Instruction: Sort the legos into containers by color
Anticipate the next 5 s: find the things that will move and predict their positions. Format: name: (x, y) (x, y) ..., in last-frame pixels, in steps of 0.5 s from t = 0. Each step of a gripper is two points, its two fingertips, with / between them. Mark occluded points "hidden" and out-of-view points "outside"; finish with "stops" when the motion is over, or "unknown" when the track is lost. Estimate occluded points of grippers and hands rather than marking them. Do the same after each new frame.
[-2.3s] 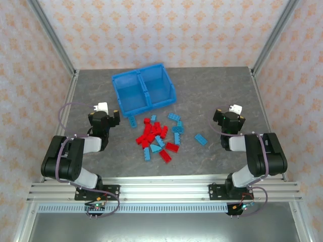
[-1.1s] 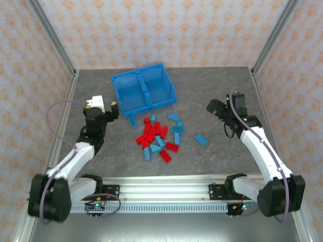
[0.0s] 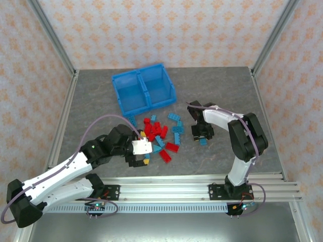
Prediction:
long blue lego brick: (202, 140) hidden hidden hidden (155, 93) stops
long blue lego brick: (177, 139) (177, 139) (177, 139) (177, 139) (177, 139) (177, 139) hidden hidden hidden hidden (166, 96)
robot's left gripper: (146, 138)/(148, 158) (142, 134)/(146, 154) (131, 123)/(142, 142) (129, 122)/(140, 140) (130, 122)/(140, 140) (131, 123)/(141, 142) (134, 126)/(142, 146) (135, 127)/(142, 147) (133, 125)/(142, 144) (130, 122)/(141, 140) (131, 122)/(141, 140)
robot's right gripper: (199, 140)/(206, 139) (197, 129)/(202, 129) (160, 88)/(165, 88) (160, 87)/(164, 87) (154, 85)/(162, 85) (170, 118)/(181, 115) (174, 140)/(182, 139) (176, 136)/(181, 136) (168, 101)/(173, 101) (158, 84)/(162, 83) (158, 88)/(165, 87)

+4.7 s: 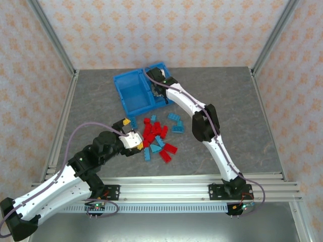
long red lego brick: (141, 139) hidden (141, 139) hidden hidden (142, 140) (142, 140) (143, 139) hidden (136, 93) (128, 100)
red lego brick: (150, 138) (150, 138) (150, 138) (150, 138) (151, 136) (153, 134) (154, 133) (155, 131) stops
small red lego brick: (158, 131) (158, 131) (158, 131) (158, 131) (159, 129) (161, 127) (163, 125) (168, 122) stops
red lego brick: (155, 128) (155, 128) (155, 128) (155, 128) (156, 127) (156, 125) (157, 124) stops
robot's left gripper: (130, 122)/(141, 140) (130, 122)/(141, 140) (119, 119)/(135, 116) (129, 143)/(143, 138) (134, 138)/(147, 138) (141, 136)/(148, 136) (141, 136)/(148, 136) (140, 137)/(145, 138) (138, 111)/(142, 111) (132, 90)/(137, 89) (126, 89)/(140, 85)
robot's right gripper: (159, 90)/(164, 89) (160, 88)/(168, 87) (182, 105)/(198, 105) (182, 114)/(200, 115) (183, 117)/(200, 117) (181, 119)/(198, 120) (175, 129)/(190, 132) (174, 129)/(190, 132) (173, 125)/(189, 128) (178, 119)/(194, 123) (179, 118)/(195, 122)

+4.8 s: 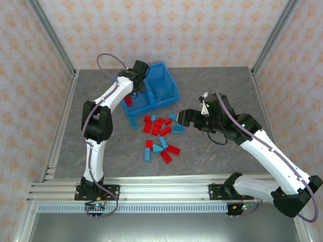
long blue lego brick: (133, 123) (133, 123) (133, 123) (134, 124) hidden hidden hidden (162, 91) stops
robot's left gripper: (130, 91)/(139, 89) (117, 99)/(135, 92) (122, 120)/(138, 115) (129, 124)/(139, 122) (135, 123)/(136, 123) (157, 77)/(160, 76) (164, 87)/(169, 87) (157, 81)/(165, 79) (140, 84)/(159, 90) (132, 132)/(147, 143) (133, 137)/(147, 146)
robot's right gripper: (180, 118)/(196, 122) (175, 119)/(191, 122) (173, 120)/(189, 123) (176, 120)/(191, 123) (176, 120)/(192, 124) (177, 119)/(193, 123) (183, 119)/(198, 123) (183, 120)/(199, 124) (181, 138)/(197, 134) (176, 155)/(187, 147) (176, 155)/(183, 150)

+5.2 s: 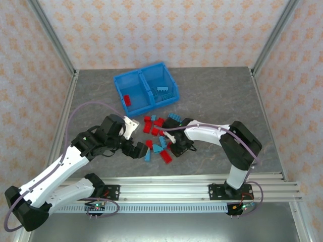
long red lego brick: (172, 148) (166, 137) (140, 99) (132, 93) (138, 91) (138, 91) (138, 91) (138, 91) (138, 91) hidden hidden
long red lego brick: (166, 157) (166, 157) (166, 157) (166, 157) (166, 157) (166, 157) (157, 137) (148, 116) (137, 97) hidden hidden
robot's left gripper: (133, 140)/(147, 149) (131, 139)/(146, 148) (118, 127)/(136, 132) (107, 125)/(127, 127) (108, 126)/(128, 128) (127, 135)/(142, 145) (130, 139)/(144, 150) (127, 136)/(141, 147) (106, 128)/(126, 135) (103, 127)/(123, 133) (103, 127)/(122, 132)
robot's right gripper: (178, 153)/(182, 150) (174, 149)/(177, 146) (143, 110)/(147, 108) (131, 102)/(137, 102) (139, 107)/(147, 106) (163, 155)/(175, 149) (163, 159)/(170, 155) (161, 145)/(166, 143) (134, 101)/(140, 100) (125, 100)/(132, 98) (132, 104)/(140, 102)

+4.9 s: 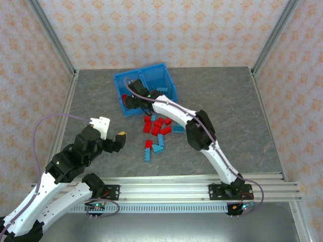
long blue lego brick: (147, 155) (147, 155) hidden hidden hidden hidden (159, 97) (159, 97) hidden hidden hidden
robot's left gripper: (102, 126)/(123, 132) (128, 142)/(145, 143) (142, 155)/(154, 155) (146, 156)/(150, 156) (157, 102)/(161, 101) (157, 88)/(163, 87) (159, 80)/(168, 79) (115, 107)/(135, 116) (116, 135)/(129, 152) (122, 137)/(133, 155) (131, 130)/(144, 145)
robot's right gripper: (128, 103)/(136, 101) (165, 111)/(180, 109) (179, 122)/(198, 121) (176, 136)/(193, 135) (181, 129)/(199, 131) (186, 128)/(204, 131) (185, 132)/(203, 134) (158, 149)/(174, 146) (154, 150)/(163, 148) (155, 140)/(163, 138) (160, 93)/(168, 94)

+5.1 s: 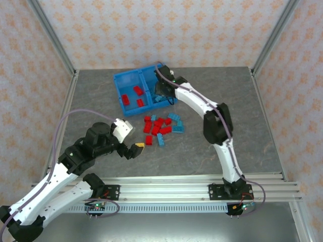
long blue lego brick: (160, 140) (160, 140) (160, 140) hidden hidden hidden hidden (154, 89) stops
robot's left gripper: (130, 128)/(143, 143) (127, 127)/(142, 142) (126, 127)/(139, 143) (127, 132)/(140, 148) (127, 132)/(139, 148) (127, 132)/(139, 148) (127, 133)/(139, 149) (127, 133)/(139, 149) (126, 129)/(142, 139) (138, 137)/(155, 136) (146, 142)/(156, 142)
robot's right gripper: (159, 90)/(166, 91) (151, 85)/(163, 86) (153, 122)/(166, 120) (157, 143)/(168, 141) (163, 142)/(167, 142) (165, 108)/(169, 108) (157, 87)/(160, 87) (153, 83)/(161, 83) (177, 101)/(189, 102) (181, 129)/(197, 134) (184, 132)/(201, 137)

